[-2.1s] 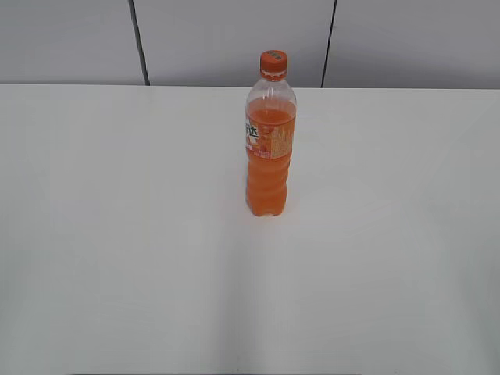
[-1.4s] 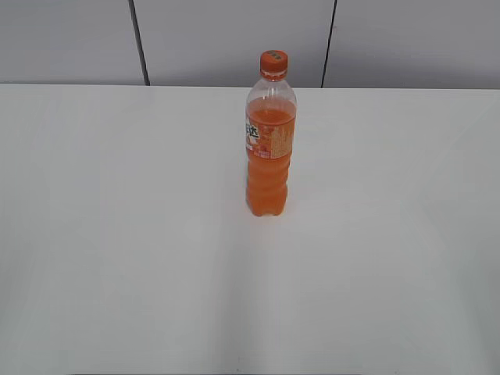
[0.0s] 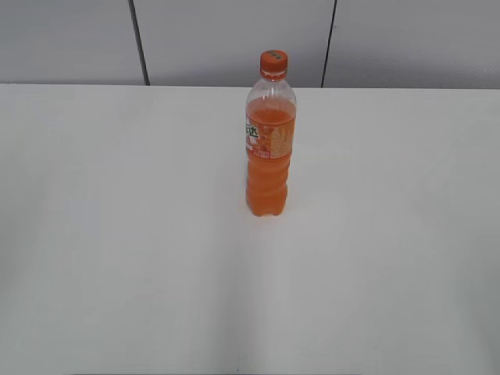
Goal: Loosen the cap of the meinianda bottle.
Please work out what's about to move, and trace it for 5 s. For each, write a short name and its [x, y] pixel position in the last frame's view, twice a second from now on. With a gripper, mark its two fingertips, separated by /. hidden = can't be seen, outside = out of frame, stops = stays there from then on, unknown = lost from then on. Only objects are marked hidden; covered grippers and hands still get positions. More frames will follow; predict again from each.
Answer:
robot's left gripper: outside outside outside outside [34, 38]/[60, 46] [126, 104]/[145, 122] [169, 124]/[183, 150] [217, 137]/[228, 164] [254, 144]/[264, 173] [271, 146]/[282, 174] [283, 144]/[295, 173]

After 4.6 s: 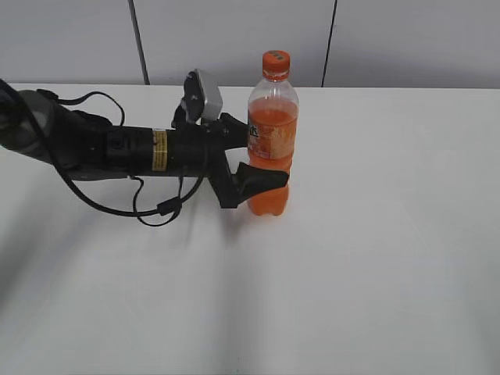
robot's left gripper: [277, 145]/[289, 173] [282, 141]/[295, 168] [281, 137]/[293, 157] stops
robot's right gripper: outside outside outside outside outside outside [473, 43]/outside [360, 19]/[391, 18] [265, 35]/[295, 31] [268, 48]/[298, 43] [269, 64]/[297, 58]

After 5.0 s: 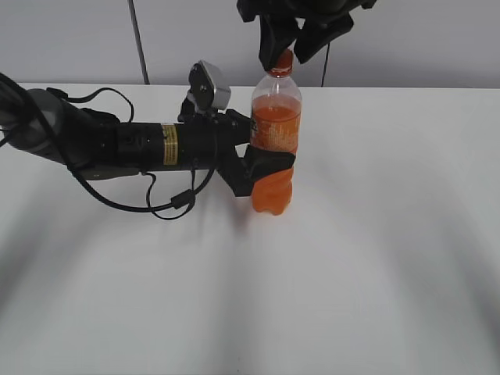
orange bottle cap: [279, 58] [278, 58] [277, 58] [265, 22] hidden hidden [469, 84] [448, 163] [435, 180] [429, 185] [427, 188]
robot's right gripper: [267, 63]/[295, 58] [270, 64]/[287, 57] [277, 69]/[278, 52] [269, 20]/[274, 1] outside [440, 3]/[461, 2] [462, 100]/[481, 100] [439, 174]/[457, 173] [424, 189]/[441, 188] [420, 193]/[436, 192] [407, 198]/[445, 198]

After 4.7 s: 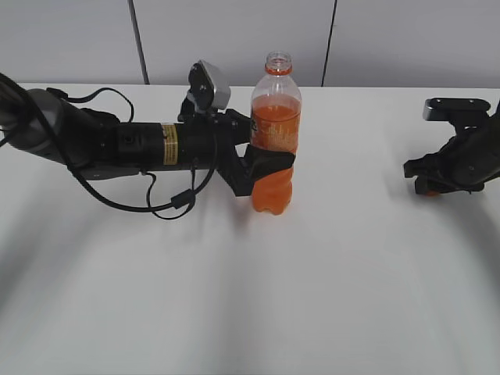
robot's left gripper: [281, 137]/[293, 156] [281, 137]/[293, 156] [274, 136]/[289, 163] [235, 152]/[240, 182] [180, 112]/[186, 139] [62, 45]/[91, 66] outside/[18, 92] outside outside outside outside
robot's right gripper: [418, 195]/[438, 194] [408, 195]/[447, 195] [417, 176]/[457, 176] [430, 148]/[471, 147] [445, 128]/[488, 125] [467, 77]/outside [476, 63]/outside outside outside outside outside

